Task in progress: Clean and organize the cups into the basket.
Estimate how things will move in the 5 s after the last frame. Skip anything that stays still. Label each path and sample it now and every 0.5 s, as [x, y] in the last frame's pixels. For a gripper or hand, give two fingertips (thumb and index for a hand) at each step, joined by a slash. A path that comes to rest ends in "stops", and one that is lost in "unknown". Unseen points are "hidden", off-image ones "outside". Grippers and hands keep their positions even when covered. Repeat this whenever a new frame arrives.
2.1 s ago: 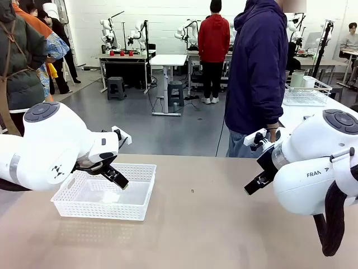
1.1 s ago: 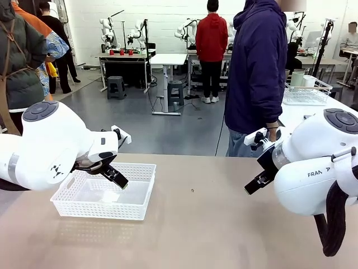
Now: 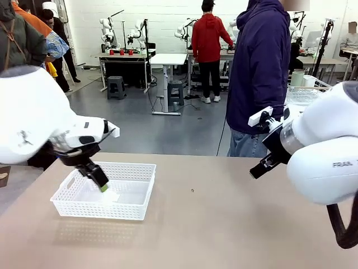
green cup: [296, 81] [296, 81] [296, 81] [302, 68] [307, 61] [309, 61] [308, 62] [304, 64] [300, 65] [307, 86] [322, 120]
blue cloth: hidden hidden hidden [309, 80] [316, 70] [315, 73] [312, 80] [306, 84] [300, 88] [299, 93] [299, 99]
hand on the left: outside outside outside [327, 78]/[332, 82] [312, 55]/[320, 57] [314, 54]/[321, 56] [318, 59]/[324, 62] [315, 59]/[321, 62] [312, 59]/[317, 63] [312, 80]/[322, 82] [313, 114]/[331, 115]
hand on the right: outside outside [296, 76]/[299, 72] [301, 62]/[305, 57] [299, 59]/[303, 53] [300, 60]/[305, 56] [302, 62]/[307, 58] outside outside outside [305, 78]/[312, 82]
robot's left gripper: [104, 189]/[87, 175] [82, 192]/[68, 175] [82, 192]/[68, 175] [87, 190]/[78, 180] [67, 135]/[72, 152] [36, 122]/[38, 141] outside outside stops
robot's right gripper: [273, 160]/[253, 175] [295, 172]/[276, 195] [302, 174]/[282, 198] [289, 173]/[269, 193] [278, 150]/[272, 151] [327, 151]/[341, 137] outside outside outside stops

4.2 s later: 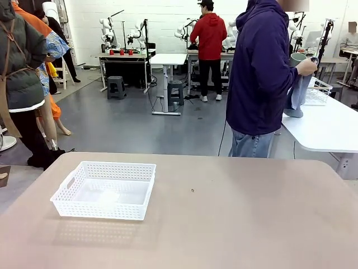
green cup: [298, 65] [313, 100] [320, 133] [296, 162] [271, 192] stops
blue cloth: [298, 90] [299, 95] [299, 100] [298, 100] [297, 101] [291, 96] [282, 92] [280, 91] [284, 91] [290, 91] [293, 88]
hand on the left: [311, 59]/[316, 63] [312, 93]/[326, 95] [309, 124]/[328, 125] [286, 142]/[299, 144] [263, 159]/[271, 163] [292, 85]/[298, 90] [290, 65]/[295, 70] [288, 64]/[292, 69] [292, 65]/[297, 69] [299, 66]/[304, 70] [298, 71]/[304, 74]
hand on the right: outside outside [305, 78]/[312, 82] [304, 79]/[311, 83] [304, 80]/[310, 85] [293, 71]/[300, 70] [285, 66]/[292, 64] [283, 66]/[289, 63] [289, 65]/[297, 62] [298, 65]/[308, 59] [301, 65]/[310, 59]
robot's left gripper: outside outside outside outside outside outside [41, 126]/[23, 133] [62, 151]/[40, 149] [68, 155]/[46, 152] [66, 159]/[42, 158] [68, 163]/[44, 161]
robot's right gripper: outside outside outside outside outside outside outside [337, 200]/[345, 214] [338, 199]/[346, 213] [327, 195]/[334, 210] [300, 191]/[306, 205]

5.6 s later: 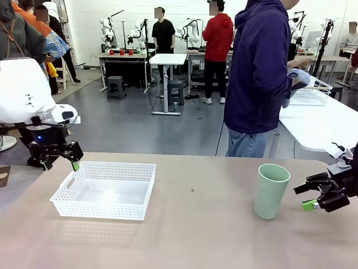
brown cup: hidden hidden [292, 73] [297, 74] [299, 74] stops
blue cloth: [295, 84] [297, 89] [303, 89] [311, 80] [312, 74] [312, 73] [313, 74] [314, 77] [314, 77] [311, 78] [308, 78]
hand on the left: [296, 77]/[302, 80] [295, 78]/[300, 81] [297, 75]/[302, 78] [300, 69]/[306, 72] [297, 68]/[303, 71] [297, 70]/[303, 73] [298, 72]/[304, 75] [299, 74]/[306, 78] [300, 73]/[307, 77] [301, 69]/[307, 73] [303, 63]/[308, 67]
hand on the right: [302, 66]/[311, 60] [294, 68]/[301, 64] [294, 67]/[301, 64] [301, 63]/[311, 61] outside outside outside outside outside outside outside
robot's left gripper: [77, 170]/[53, 170] [88, 176]/[64, 176] [87, 176]/[63, 175] [87, 176]/[63, 175] [85, 182]/[61, 181] [82, 186]/[58, 185] [82, 190]/[57, 188] [82, 192]/[57, 191] [72, 196]/[68, 196] stops
robot's right gripper: [295, 193]/[303, 208] [285, 192]/[293, 208] [284, 190]/[292, 205] [283, 189]/[291, 205] [279, 183]/[286, 201] [270, 187]/[278, 205] [262, 186]/[269, 204] [256, 190]/[262, 204] [257, 193]/[260, 202] [256, 196]/[258, 199] [257, 192]/[262, 203]

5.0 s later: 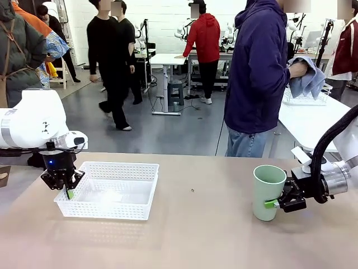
white plastic basket: [110, 191] [118, 190] [153, 187] [173, 188] [186, 192] stops
green cup: [268, 193] [277, 178] [321, 124] [327, 114] [327, 115] [267, 98] [229, 140] [211, 156] [205, 158] [202, 167] [199, 177]
robot's left gripper: [70, 197]/[69, 197] [78, 197]/[77, 197] [113, 193]/[112, 193] [141, 195]/[139, 195] [145, 197]/[144, 196] stops
robot's right gripper: [257, 192]/[262, 203] [265, 175]/[271, 189] [306, 122]/[311, 135] [313, 112]/[318, 125] [312, 114]/[316, 127] [267, 100]/[265, 117] [230, 141]/[229, 157] [206, 157]/[207, 169] [206, 157]/[207, 169] [199, 167]/[201, 180] [198, 176]/[198, 191]

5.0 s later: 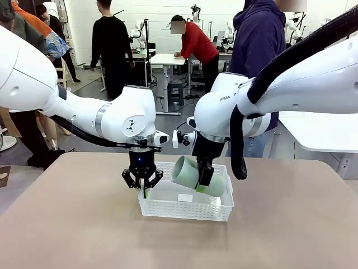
green cup: [199, 177] [201, 187] [200, 194] [201, 196] stops
brown cup: hidden hidden hidden hidden [297, 62] [298, 68] [304, 89] [298, 142] [276, 189] [277, 193] [277, 193]
blue cloth: hidden hidden hidden hidden [300, 79] [305, 79] [308, 80] [305, 83] [303, 86] [303, 84] [299, 80]
hand on the left: outside outside outside outside [304, 61]/[309, 64] [307, 59]/[314, 62] [307, 79]/[319, 81] [288, 136]/[303, 136] [258, 173]/[268, 175] [282, 146]/[291, 151] [318, 93]/[326, 98]
hand on the right: outside outside outside outside [289, 59]/[294, 54] outside outside [303, 70]/[310, 66] [303, 73]/[310, 68] [303, 71]/[309, 66] [298, 68]/[303, 64]
robot's right gripper: [198, 176]/[198, 191] [201, 185]/[202, 200] [200, 183]/[202, 198] [216, 160]/[216, 176] [286, 151]/[289, 171] [321, 175]/[330, 195] [327, 179]/[337, 197] [327, 177]/[337, 195] [327, 177]/[338, 195] [327, 177]/[338, 195] [306, 181]/[315, 198]

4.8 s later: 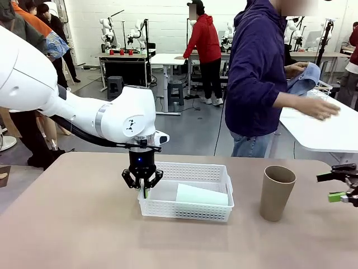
brown cup: [277, 193] [277, 193] [277, 193] [277, 193] [276, 193] [284, 172] [295, 147] [302, 132] [285, 121] [229, 131] [214, 149]
blue cloth: [304, 81] [293, 79] [287, 78] [290, 78] [297, 83] [300, 83] [300, 81] [300, 81] [307, 79] [302, 86] [300, 88]
hand on the left: [329, 104]/[340, 109] [300, 77]/[306, 81] [287, 65]/[292, 69] [290, 65]/[294, 69] [305, 62]/[309, 66] [308, 62]/[313, 64] [308, 63]/[313, 62] [306, 63]/[310, 59] [304, 55]/[310, 55] outside outside
hand on the right: [303, 69]/[308, 64] [290, 66]/[296, 63] [284, 64]/[290, 62] [285, 65]/[292, 63] [292, 68]/[298, 65] outside outside outside [294, 61]/[300, 56] outside outside
robot's right gripper: [317, 180]/[327, 198] [297, 182]/[305, 197] [283, 188]/[292, 203] [273, 193]/[284, 209] [266, 196]/[272, 204] [265, 192]/[276, 206] [286, 143]/[298, 149] [289, 136]/[300, 142] [274, 124]/[276, 132] [233, 134]/[227, 144] [217, 151]/[214, 159]

